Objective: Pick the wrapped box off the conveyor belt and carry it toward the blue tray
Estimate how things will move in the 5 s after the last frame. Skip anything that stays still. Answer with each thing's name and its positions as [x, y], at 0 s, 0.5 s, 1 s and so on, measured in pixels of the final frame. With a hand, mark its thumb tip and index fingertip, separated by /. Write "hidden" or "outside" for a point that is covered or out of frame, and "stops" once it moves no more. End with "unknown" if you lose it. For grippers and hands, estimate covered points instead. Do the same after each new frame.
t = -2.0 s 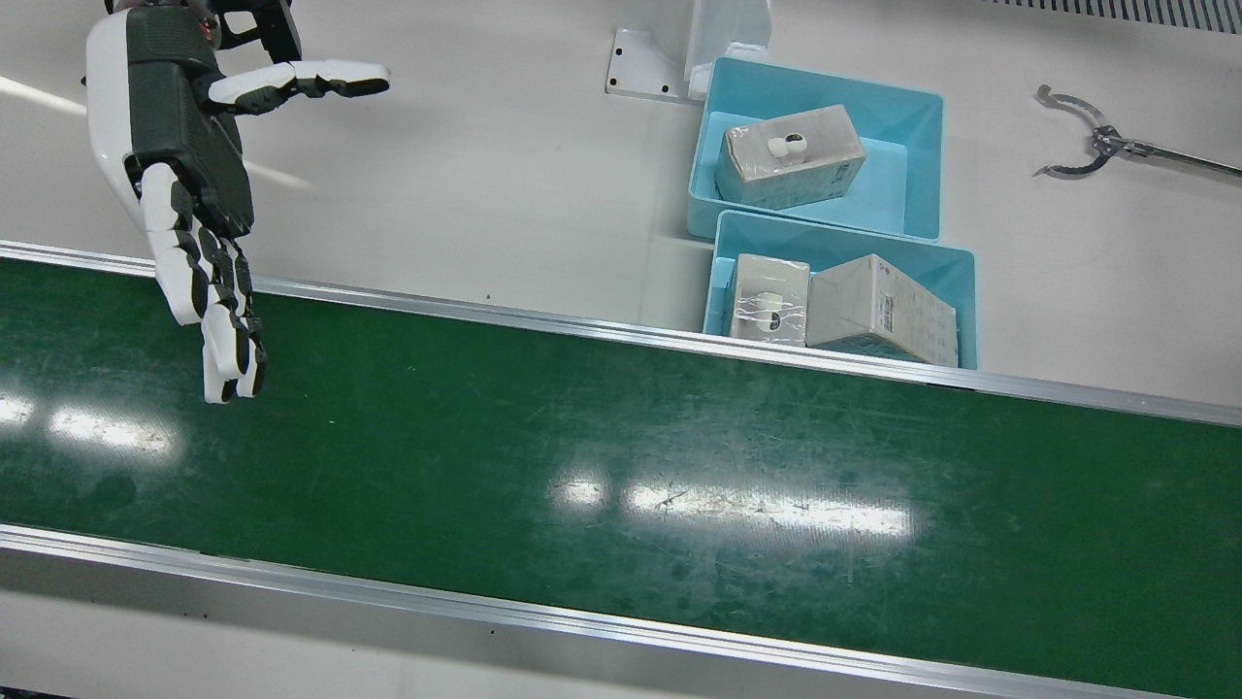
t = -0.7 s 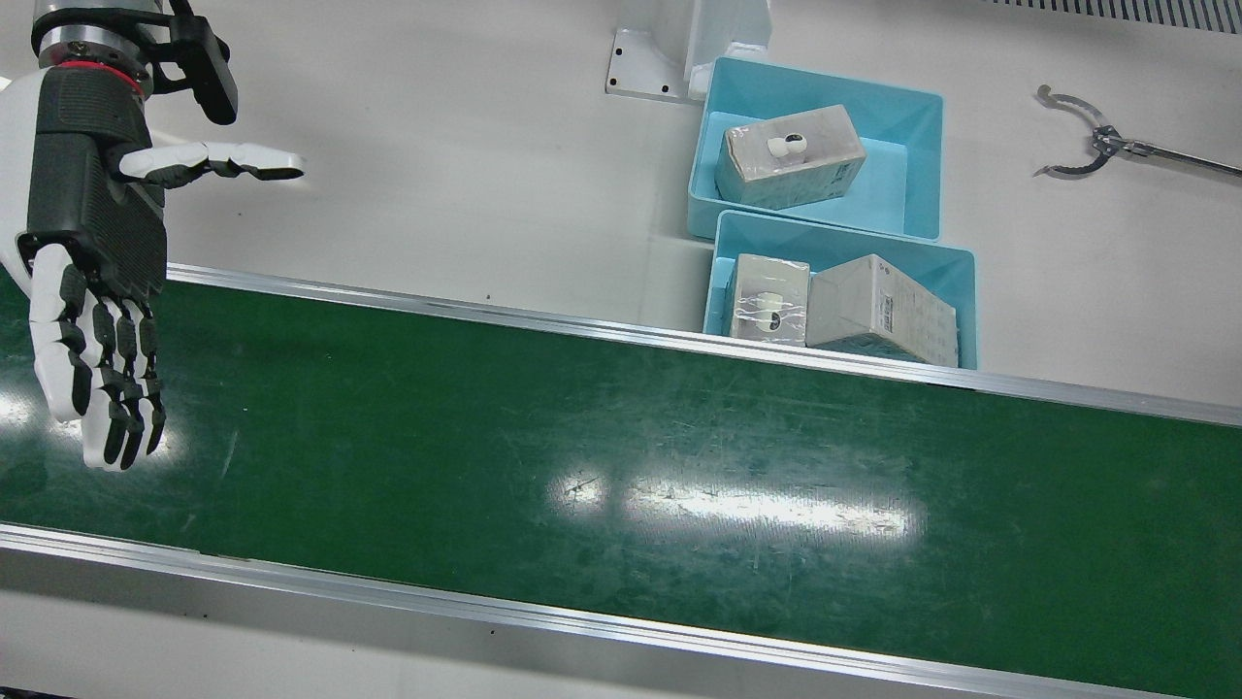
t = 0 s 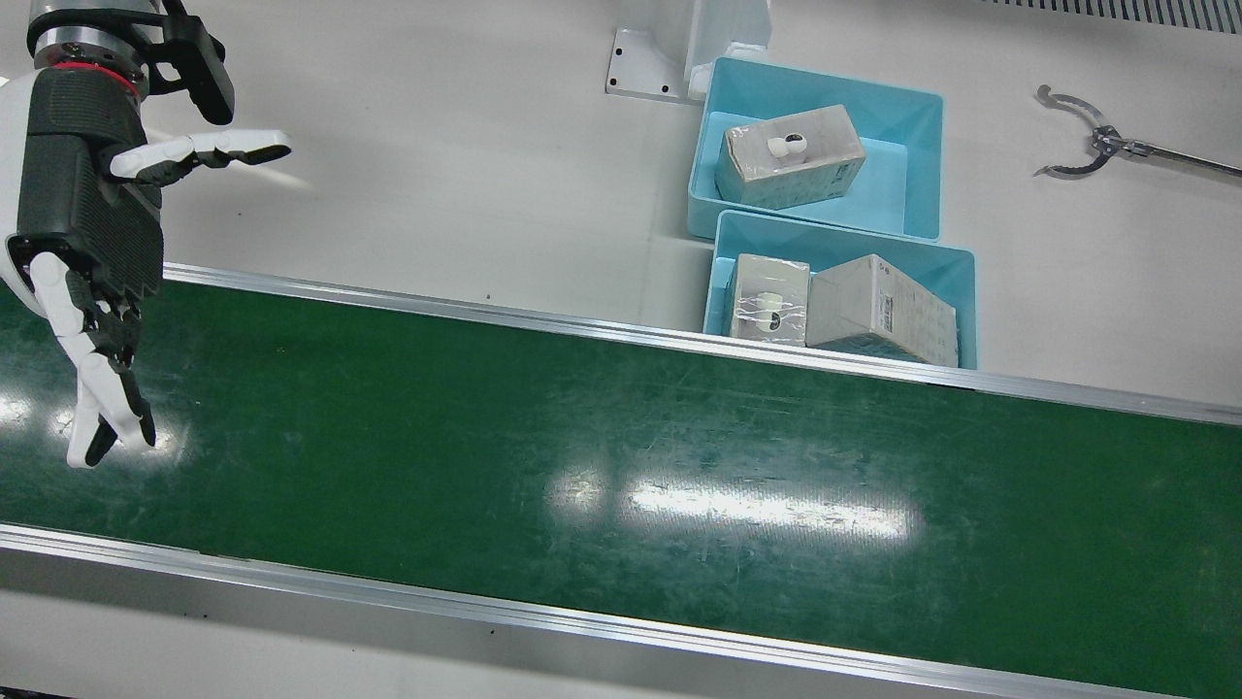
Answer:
plastic-wrapped white box: hidden hidden hidden [1230, 559] [1222, 556] [1208, 550] [1194, 544] [1180, 538] [1151, 531] [1122, 524] [1083, 519]
five-fingered robot hand: [289, 146]/[147, 443] [286, 149]/[159, 438] [290, 159]/[160, 447] [295, 172]/[158, 459] [299, 194]/[152, 467] [303, 219]/[148, 472] [307, 226]/[158, 475] [310, 233]/[169, 478] [311, 234]/[172, 477] stops

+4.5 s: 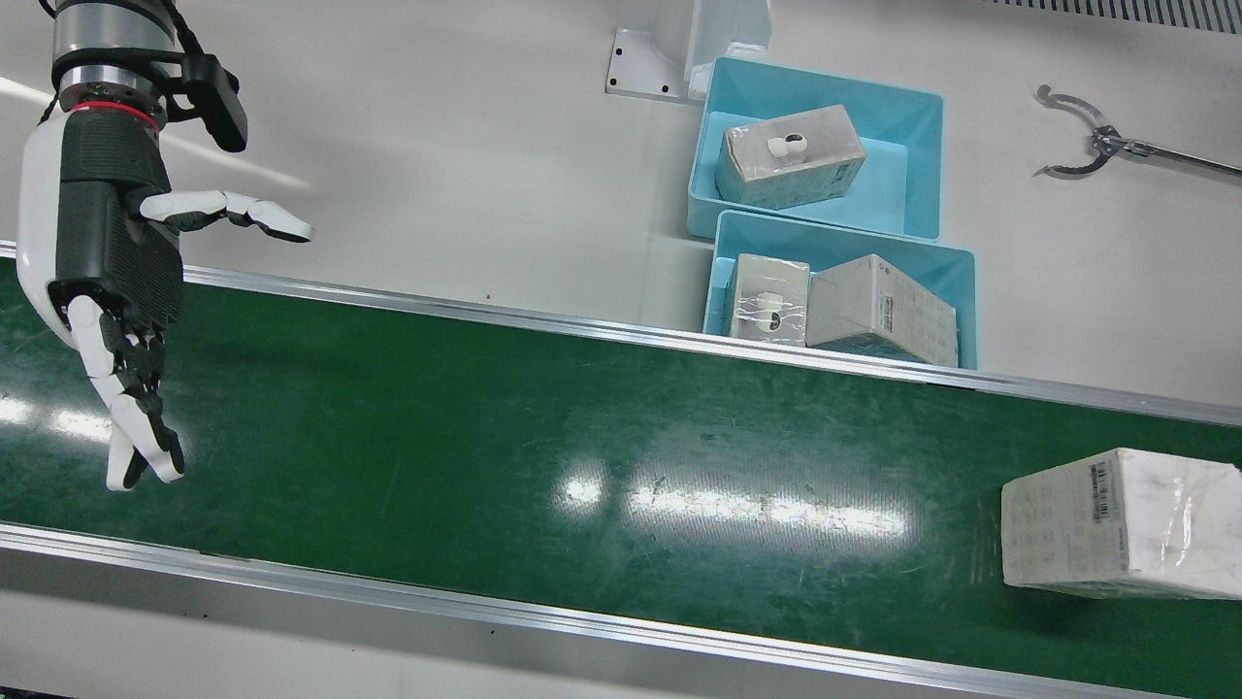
plastic-wrapped white box: [1122, 524] [1083, 519] [1044, 514] [1003, 507] [962, 501] [921, 495] [879, 489] [838, 483] [797, 477] [755, 472] [714, 466]
five-fingered robot hand: [312, 235]/[175, 476] [316, 239]/[181, 480] [319, 244]/[187, 485] [324, 250]/[193, 491] [329, 258]/[200, 497] [335, 264]/[208, 504] [344, 270]/[219, 511] [352, 276]/[230, 518] [347, 283]/[221, 527] [321, 291]/[182, 539] [295, 299]/[144, 551]

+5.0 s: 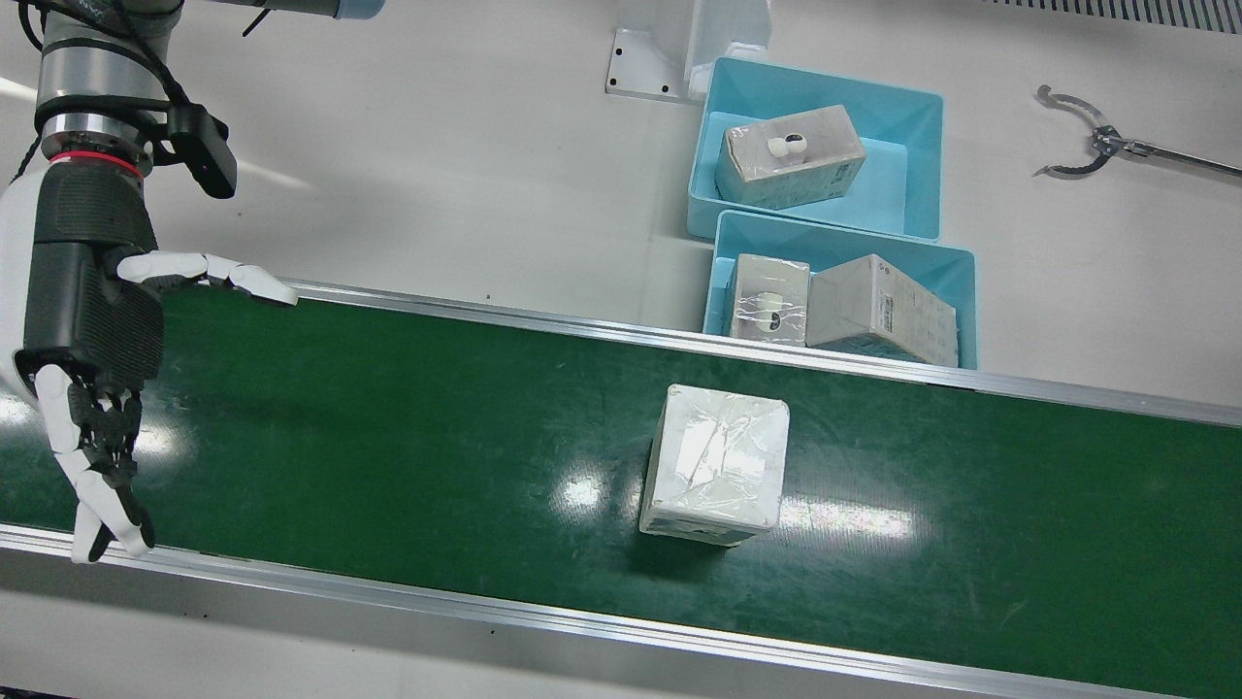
plastic-wrapped white box: [714, 466] [670, 460] [626, 453] [582, 447] [539, 442] [496, 437] [455, 431] [433, 415] [424, 391] [415, 367] [502, 273]
five-fingered robot hand: [295, 299]/[144, 551] [323, 306]/[179, 558] [351, 313]/[215, 564] [378, 320]/[250, 571] [403, 321]/[283, 569] [427, 322]/[315, 568] [441, 327]/[340, 568] [443, 317]/[351, 538] [440, 295]/[357, 486] [437, 274]/[363, 435] [515, 173]/[459, 341]

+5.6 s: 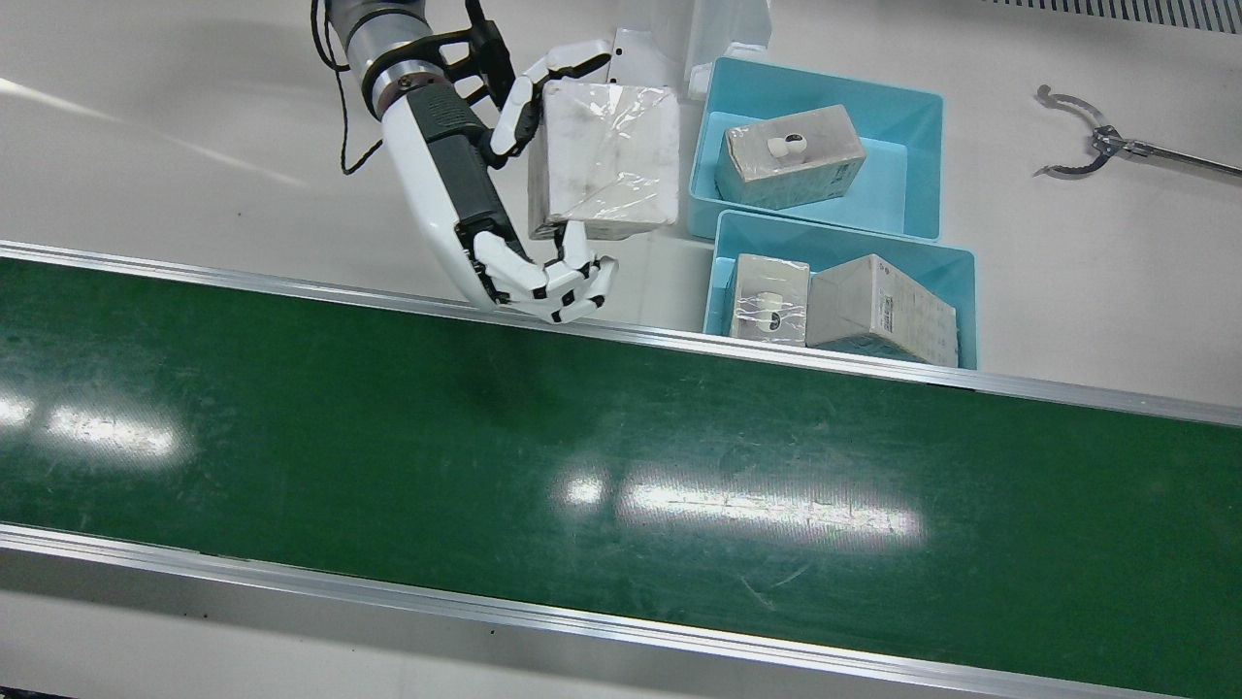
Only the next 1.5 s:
plastic-wrapped white box: [605, 159] [727, 98] [786, 95] [801, 130]
five-fingered robot hand: [609, 52]/[574, 229] [706, 18]/[712, 149] [771, 17]/[781, 137] [813, 40]/[805, 172]

